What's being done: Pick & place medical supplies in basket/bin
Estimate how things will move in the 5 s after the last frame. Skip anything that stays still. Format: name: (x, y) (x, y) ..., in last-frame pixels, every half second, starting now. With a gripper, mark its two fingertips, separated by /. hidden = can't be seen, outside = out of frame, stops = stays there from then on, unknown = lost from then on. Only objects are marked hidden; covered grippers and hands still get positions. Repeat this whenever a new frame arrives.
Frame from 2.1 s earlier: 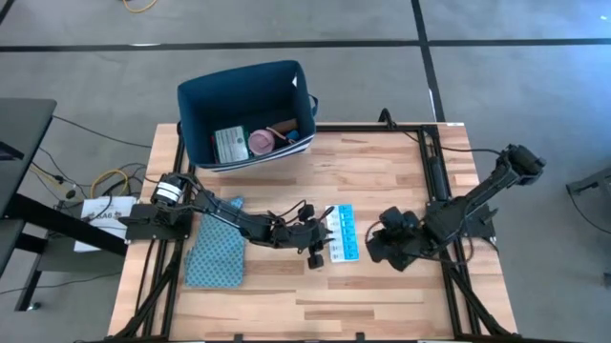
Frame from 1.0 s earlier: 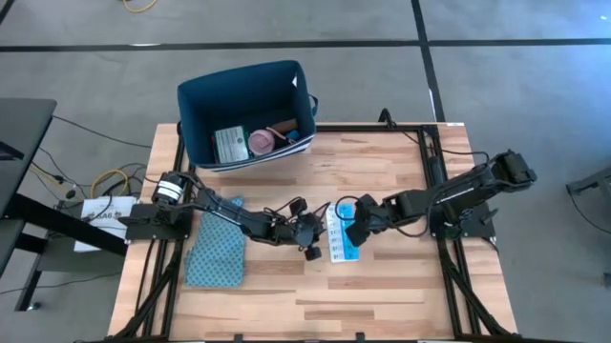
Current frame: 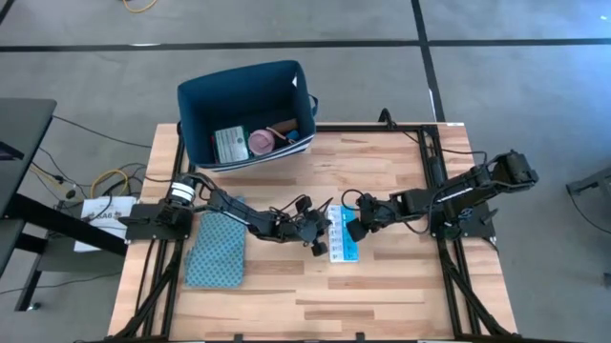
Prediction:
blue and white pill organizer: (342, 233) (342, 238) (341, 243) (338, 247) (335, 249) (337, 252) (334, 253) (318, 219) (295, 161) (271, 103) (274, 118)
robot's left gripper: (327, 223)/(328, 223) (324, 230)/(324, 230) (324, 233)/(324, 233) (325, 239)/(325, 239) (321, 239)/(321, 239) (324, 250)/(324, 250) (313, 241)/(313, 241) (280, 219)/(280, 219) (270, 223)/(270, 223) (264, 220)/(264, 220) (262, 216)/(262, 216)
robot's right gripper: (348, 230)/(354, 227) (349, 239)/(356, 236) (349, 246)/(358, 243) (342, 248)/(352, 246) (328, 248)/(337, 247) (328, 247)/(336, 245) (329, 252)/(333, 250) (314, 228)/(314, 225) (283, 158)/(286, 152) (265, 99)/(271, 94) (263, 111)/(272, 103)

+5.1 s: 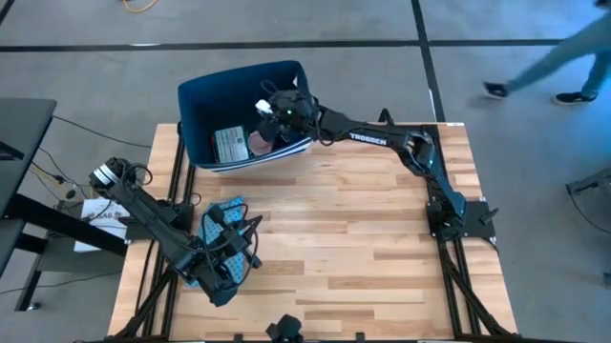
blue and white pill organizer: (275, 121) (274, 138) stops
robot's left gripper: (262, 216)/(262, 216) (262, 217)/(262, 217) (260, 239)/(260, 239) (241, 233)/(244, 238) (247, 203)/(249, 207) (211, 184)/(212, 187) (207, 201)/(206, 206) (215, 217)/(214, 221) (224, 200)/(224, 204) (230, 201)/(230, 205) (236, 207)/(235, 210)
robot's right gripper: (264, 112)/(274, 103) (251, 97)/(263, 83) (311, 164)/(319, 148) (325, 199)/(329, 184) (366, 167)/(369, 155) (413, 183)/(415, 174) (422, 218)/(418, 208) (430, 218)/(425, 209) (425, 236)/(420, 226) (413, 242)/(409, 232) (409, 239)/(405, 229)

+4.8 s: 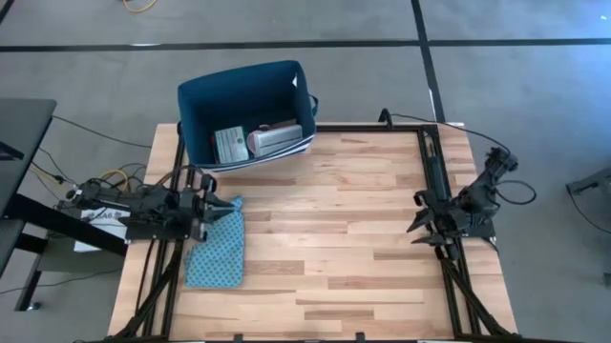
robot's right gripper: (411, 242)/(407, 232) (400, 227)/(396, 218) (390, 223)/(388, 214) stops

